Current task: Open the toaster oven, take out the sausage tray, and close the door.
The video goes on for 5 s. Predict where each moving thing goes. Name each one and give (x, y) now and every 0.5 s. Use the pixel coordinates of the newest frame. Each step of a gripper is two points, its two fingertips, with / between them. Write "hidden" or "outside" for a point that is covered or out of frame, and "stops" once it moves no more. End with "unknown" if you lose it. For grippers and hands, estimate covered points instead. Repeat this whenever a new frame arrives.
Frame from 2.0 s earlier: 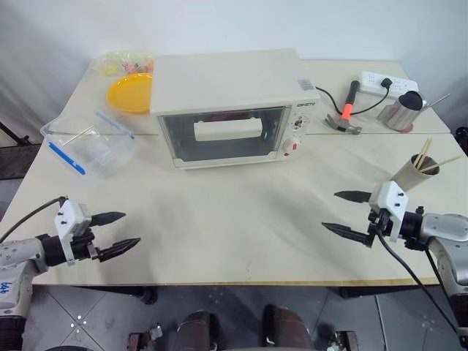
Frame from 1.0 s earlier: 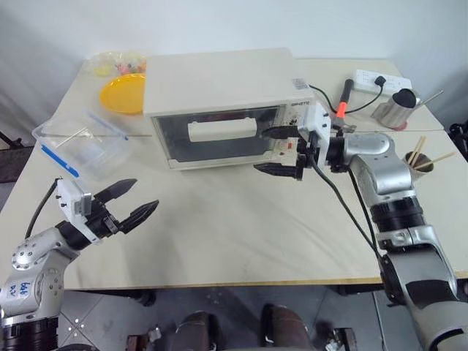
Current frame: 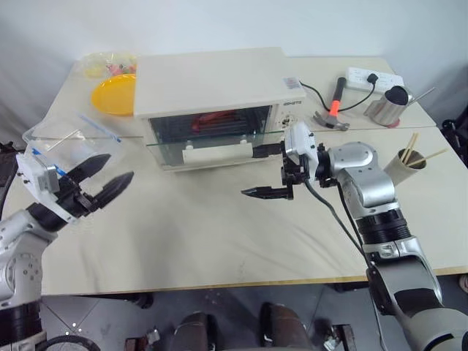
glass oven door with white handle: (214, 148) (214, 151) (219, 162) (218, 182) (221, 193) (216, 194) (216, 194) (215, 194) (214, 194) (216, 194) (217, 195)
ridged metal baking tray: (211, 121) (210, 121) (214, 119) (211, 119) (213, 118) (206, 118) (207, 118) (204, 119) (203, 123) (207, 131) (208, 139)
red sausage: (196, 117) (195, 117) (199, 116) (196, 116) (197, 116) (191, 116) (192, 116) (189, 116) (188, 121) (194, 129) (195, 136)
red sausage: (217, 116) (216, 116) (220, 115) (217, 114) (219, 114) (212, 115) (212, 115) (210, 116) (210, 118) (216, 126) (218, 132)
left gripper: (111, 155)/(134, 173) (133, 134)/(136, 137) (166, 152)/(169, 156) (180, 177)/(183, 181) (188, 188)/(190, 192) (164, 157)/(174, 166) (128, 162)/(160, 175) (130, 159)/(162, 172) (140, 148)/(170, 163) stops
right gripper: (242, 152)/(241, 192) (241, 155)/(238, 195) (247, 169)/(244, 208) (272, 169)/(271, 207) (255, 140)/(247, 178) (224, 130)/(224, 138) (214, 131)/(214, 135) (213, 130)/(213, 134) (216, 130)/(216, 134) (221, 140)/(222, 143) (224, 148)/(224, 151)

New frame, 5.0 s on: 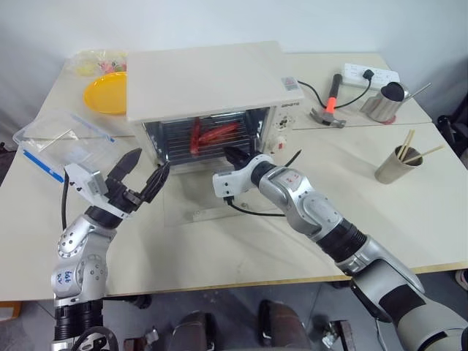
ridged metal baking tray: (208, 139) (211, 147) (213, 155) (214, 164) (214, 167) (198, 176) (197, 189) (195, 200) (190, 207) (154, 214) (116, 228)
red sausage: (195, 136) (197, 146) (198, 156) (199, 165) (200, 168) (186, 176) (187, 189) (188, 199) (184, 206) (151, 217) (116, 234)
red sausage: (218, 132) (220, 140) (222, 149) (223, 156) (225, 159) (213, 164) (213, 175) (212, 185) (207, 192) (185, 190) (153, 192)
left gripper: (141, 148)/(169, 162) (146, 143)/(172, 159) (151, 137)/(174, 155) (154, 132)/(176, 152) (121, 151)/(144, 161) (160, 184)/(159, 192) (167, 193)/(165, 200) (172, 201)/(169, 208) (170, 209)/(167, 216) (138, 225)/(138, 232) (104, 248)/(105, 254)
right gripper: (224, 148)/(224, 151) (227, 157)/(228, 161) (230, 165)/(231, 170) (232, 174)/(234, 178) (235, 177)/(237, 181) (225, 184)/(228, 188) (226, 193)/(229, 197) (227, 201)/(230, 209) (233, 205)/(242, 245) (260, 199)/(267, 234) (284, 199)/(287, 222)

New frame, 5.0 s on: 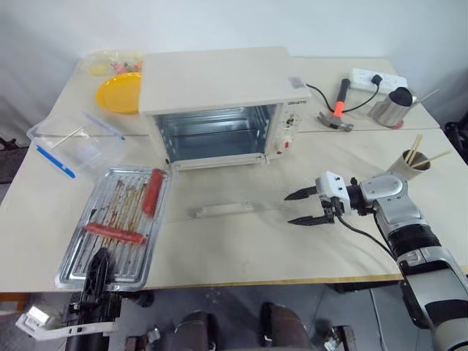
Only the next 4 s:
glass oven door with white handle: (223, 191) (222, 188) (216, 169) (211, 135) (212, 135) (214, 135) (218, 134) (215, 134) (210, 134)
ridged metal baking tray: (116, 228) (92, 235) (79, 247) (108, 247) (154, 233) (200, 219) (232, 210) (230, 214) (227, 214)
red sausage: (116, 234) (91, 241) (79, 251) (107, 251) (149, 235) (192, 219) (224, 209) (238, 215) (238, 217)
red sausage: (153, 192) (115, 197) (98, 207) (129, 213) (185, 218) (240, 223) (262, 224) (258, 227) (254, 227)
left gripper: (104, 248)/(105, 254) (82, 257)/(86, 262) (72, 268)/(76, 273) (98, 265)/(100, 270) (138, 241)/(138, 246) (178, 217)/(175, 222) (208, 202)/(203, 205) (194, 200)/(193, 206) (152, 195)/(162, 213)
right gripper: (284, 199)/(287, 222) (263, 198)/(265, 204) (257, 169)/(258, 172) (253, 136)/(255, 142) (272, 154)/(277, 174) (292, 172)/(299, 206) (300, 164)/(306, 199) (306, 162)/(311, 198) (303, 163)/(306, 199)

